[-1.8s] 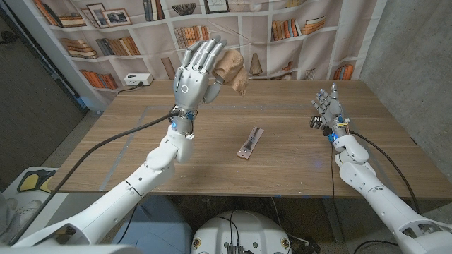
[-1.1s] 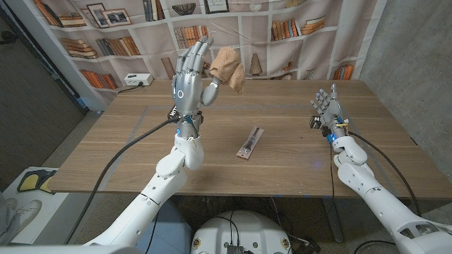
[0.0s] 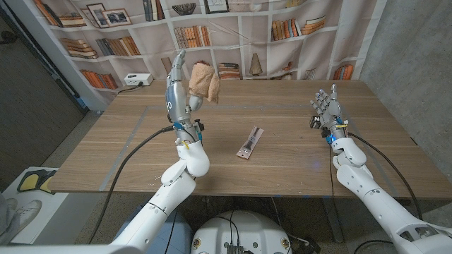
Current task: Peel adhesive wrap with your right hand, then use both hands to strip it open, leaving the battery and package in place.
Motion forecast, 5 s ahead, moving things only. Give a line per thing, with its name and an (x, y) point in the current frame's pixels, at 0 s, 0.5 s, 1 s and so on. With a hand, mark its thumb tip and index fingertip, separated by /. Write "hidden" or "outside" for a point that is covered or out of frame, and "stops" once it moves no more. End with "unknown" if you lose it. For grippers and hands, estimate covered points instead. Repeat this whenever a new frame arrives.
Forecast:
tan adhesive bandage roll: (204, 82) (198, 83) (197, 86) (195, 89) (194, 92) (192, 91) (192, 89) stops
left robot hand: (198, 85)/(184, 50) (193, 87)/(185, 59) (192, 90)/(186, 64) (192, 92)/(186, 70) (191, 95)/(187, 75) (190, 93)/(187, 74) (190, 92)/(186, 73) (192, 90)/(189, 73) stops
right robot hand: (333, 85)/(321, 90) (333, 85)/(321, 89) (331, 85)/(319, 90) (329, 86)/(317, 91) (327, 87)/(315, 92) (321, 86)/(310, 91) (317, 85)/(309, 90) (313, 81)/(307, 85) (306, 80)/(301, 82) (298, 86)/(296, 80) (290, 92)/(291, 78)

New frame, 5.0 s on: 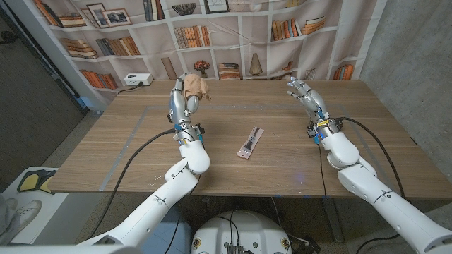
right robot hand: (290, 92)/(291, 78) (285, 93)/(286, 78) (280, 94)/(282, 78) (277, 93)/(279, 78) (274, 92)/(277, 78) (271, 92)/(275, 78) (269, 93)/(273, 79) (267, 95)/(270, 80) (264, 95)/(266, 80) (261, 95)/(263, 81) (259, 96)/(260, 81)

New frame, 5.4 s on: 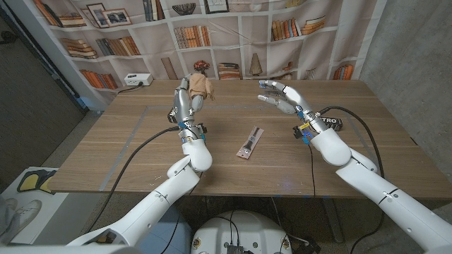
tan adhesive bandage roll: (201, 86) (202, 87) (202, 87) (204, 87) (207, 87) (210, 88) (212, 90) stops
left robot hand: (198, 88)/(194, 74) (200, 89)/(195, 75) (200, 89)/(195, 75) (202, 88)/(197, 75) (205, 89)/(200, 75) (208, 90)/(204, 76) (210, 92)/(207, 77) stops
right robot hand: (258, 97)/(259, 82) (256, 98)/(257, 83) (255, 100)/(255, 85) (253, 101)/(254, 85) (250, 103)/(251, 85) (246, 105)/(249, 85) (243, 106)/(246, 85) (240, 106)/(244, 86) (237, 107)/(242, 87) (234, 109)/(237, 88) (231, 109)/(234, 88)

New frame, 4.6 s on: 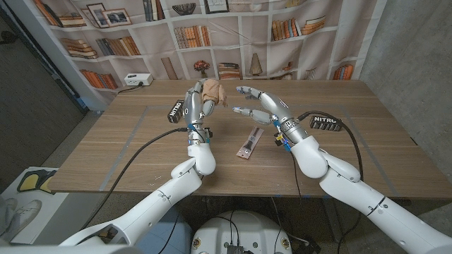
right robot hand: (233, 109)/(237, 88) (230, 109)/(234, 88) (228, 109)/(233, 87) (226, 109)/(231, 87) (224, 107)/(230, 87) (223, 106)/(229, 87) (221, 105)/(226, 88) (219, 104)/(224, 89) stops

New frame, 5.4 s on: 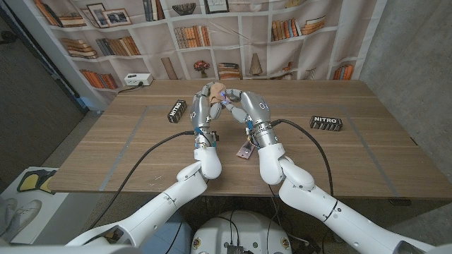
tan adhesive bandage roll: (218, 95) (218, 95) (219, 95) (220, 96) (220, 95) (220, 95) (222, 95) (223, 95) (225, 94) (229, 93) (232, 94)
left robot hand: (218, 97)/(215, 83) (219, 98)/(215, 84) (218, 98)/(215, 85) (217, 98)/(213, 86) (216, 96)/(212, 84) (215, 96)/(210, 83) (214, 95)/(211, 82) (213, 95)/(211, 82) (212, 95)/(207, 78) (211, 95)/(203, 75) (210, 95)/(201, 75)
right robot hand: (222, 102)/(222, 92) (225, 100)/(224, 95) (230, 99)/(226, 96) (234, 97)/(230, 94) (238, 96)/(234, 93) (243, 95)/(240, 92) (248, 94)/(245, 91) (253, 93)/(249, 90) (259, 93)/(255, 90) (267, 93)/(264, 89) (275, 92)/(272, 89)

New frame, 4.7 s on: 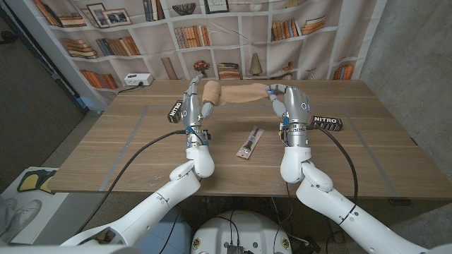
tan adhesive bandage roll: (231, 93) (233, 94) (236, 94) (239, 94) (241, 94) (243, 94) (245, 97) stops
left robot hand: (210, 95)/(202, 75) (209, 95)/(200, 75) (206, 95)/(197, 76) (203, 95)/(194, 76) (201, 96)/(191, 77) (198, 96)/(188, 77) (194, 97)/(184, 77) (188, 99)/(179, 78) (183, 100)/(174, 79) (179, 101)/(170, 80) (177, 101)/(167, 80)
right robot hand: (270, 92)/(267, 89) (278, 92)/(275, 89) (285, 92)/(282, 88) (293, 92)/(290, 88) (301, 92)/(298, 88) (308, 93)/(304, 88) (314, 94)/(311, 90) (319, 95)/(317, 91) (325, 96)/(323, 92) (331, 95)/(329, 91) (335, 95)/(332, 91)

